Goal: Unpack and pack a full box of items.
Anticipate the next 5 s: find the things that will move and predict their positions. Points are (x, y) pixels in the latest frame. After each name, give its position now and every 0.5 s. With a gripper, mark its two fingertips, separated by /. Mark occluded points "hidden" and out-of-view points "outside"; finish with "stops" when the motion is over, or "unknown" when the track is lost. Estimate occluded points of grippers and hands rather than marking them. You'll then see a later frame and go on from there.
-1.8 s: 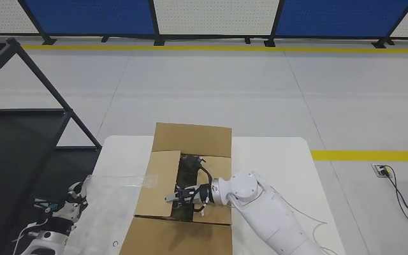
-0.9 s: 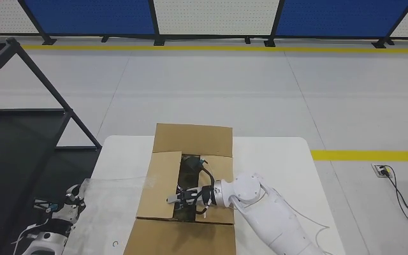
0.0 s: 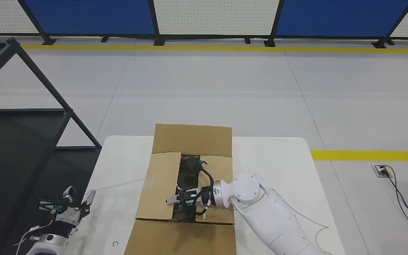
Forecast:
clear tape strip: (120, 186) (122, 190) (123, 193) (121, 193) stops
robot's left gripper: (69, 187)/(96, 192) (68, 194)/(100, 201) (72, 199)/(103, 206) (66, 198)/(99, 205) (58, 198)/(99, 213) (75, 199)/(113, 219) (83, 202)/(119, 227) (88, 204)/(120, 234) (100, 218)/outside (99, 218)/outside (107, 234)/outside
robot's right gripper: (166, 201)/(167, 201) (166, 201)/(166, 201) (166, 201)/(166, 201) (166, 200)/(166, 200) (164, 199)/(165, 199) (159, 196)/(176, 193) (172, 184)/(190, 179) (186, 170)/(199, 166) (219, 148)/(225, 151) (233, 128)/(237, 141) (224, 129)/(229, 143)

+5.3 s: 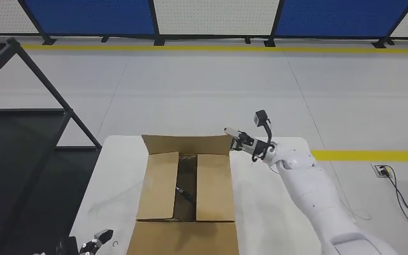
robot's left gripper: (109, 228)/outside (111, 210)/(134, 248) (116, 199)/(143, 236) (118, 196)/(145, 231) (121, 183)/(152, 206) (122, 175)/(155, 191) (122, 171)/(156, 184) (122, 170)/(157, 181) (113, 173)/(147, 190) (119, 221)/outside (124, 214)/(149, 244)
robot's right gripper: (226, 129)/(226, 141) (226, 134)/(224, 142) (223, 143)/(221, 149) (227, 150)/(222, 153) (227, 160)/(222, 161) (225, 168)/(222, 172) (221, 167)/(219, 180) (220, 179)/(219, 191) (219, 180)/(219, 194) stops

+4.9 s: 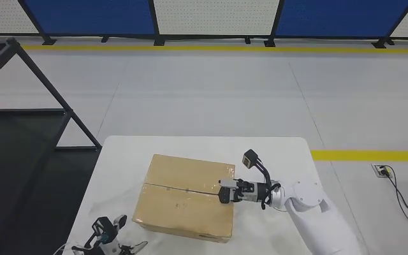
robot's left gripper: (123, 215)/(147, 246) (130, 209)/(156, 235) (135, 207)/(162, 230) (140, 205)/(167, 227) (144, 204)/(172, 227) (143, 204)/(170, 226) (122, 208)/(147, 219) (105, 216)/(114, 216) (105, 216)/(112, 213) (116, 213)/(117, 198) (122, 205)/(118, 185)
robot's right gripper: (220, 181)/(220, 195) (219, 182)/(220, 195) (220, 179)/(220, 192) (222, 178)/(221, 190) (225, 178)/(224, 190) (225, 173)/(225, 186) stops

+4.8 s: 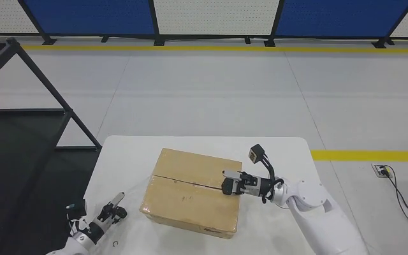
clear tape strip: (124, 194) (124, 189) (124, 181) (123, 174) (120, 169) (115, 164) (125, 182) (129, 186) (127, 180) (125, 175) (124, 170)
robot's left gripper: (122, 211)/(122, 193) (118, 197)/(112, 176) (111, 180)/(100, 160) (106, 171)/(93, 153) (101, 159)/(86, 142) (89, 154)/(69, 136) (108, 188)/(97, 168) (120, 195)/(112, 175) (131, 196)/(124, 175) (119, 177)/(105, 155) (105, 160)/(86, 140)
robot's right gripper: (224, 172)/(223, 186) (224, 171)/(223, 186) (223, 171)/(223, 185) (212, 171)/(214, 186) (209, 171)/(212, 186) (211, 173)/(214, 188) (212, 174)/(215, 189) (211, 173)/(214, 188) (212, 175)/(215, 189) stops

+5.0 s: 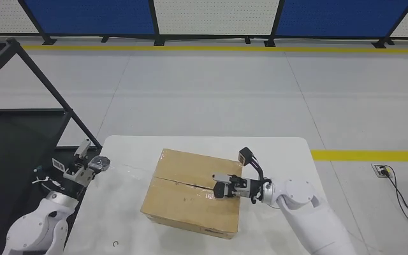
clear tape strip: (124, 170) (132, 164) (149, 164) (163, 172) (168, 176) (174, 177) (179, 178) (180, 178) (184, 179) (189, 181) (193, 183)
robot's left gripper: (105, 160)/(86, 140) (123, 150)/(105, 132) (148, 154)/(140, 138) (171, 162)/(173, 150) (184, 169)/(192, 161) (193, 168)/(205, 162) (200, 169)/(215, 165) (200, 168)/(216, 164) (208, 170)/(226, 168) (217, 172)/(238, 172) (222, 173)/(245, 174)
robot's right gripper: (214, 176)/(216, 190) (218, 174)/(218, 187) (222, 177)/(222, 190) (226, 178)/(226, 192) (225, 178)/(225, 192) (223, 173)/(223, 189) (222, 173)/(222, 188) (234, 174)/(230, 187) (243, 175)/(237, 188) (248, 181)/(241, 192) (251, 188)/(242, 198)

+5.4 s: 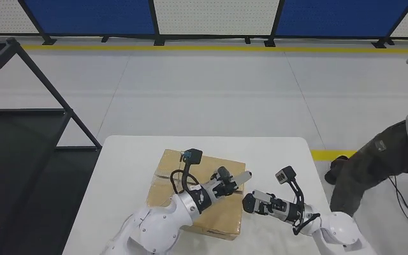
robot's left gripper: (226, 173)/(251, 174) (231, 173)/(257, 174) (226, 169)/(249, 173) (164, 163)/(170, 167) (125, 184)/(123, 189) (141, 184)/(137, 183) (149, 186)/(149, 183) (150, 183)/(150, 178) (134, 181)/(130, 174) (113, 184)/(101, 174) (95, 192)/(78, 182)
robot's right gripper: (254, 193)/(244, 202) (256, 197)/(245, 205) (256, 188)/(246, 197) (266, 184)/(252, 190) (254, 168)/(239, 179) (229, 179)/(224, 191) (220, 178)/(222, 192) (218, 178)/(222, 193) (207, 177)/(211, 193) (191, 174)/(197, 190) (173, 171)/(181, 187)

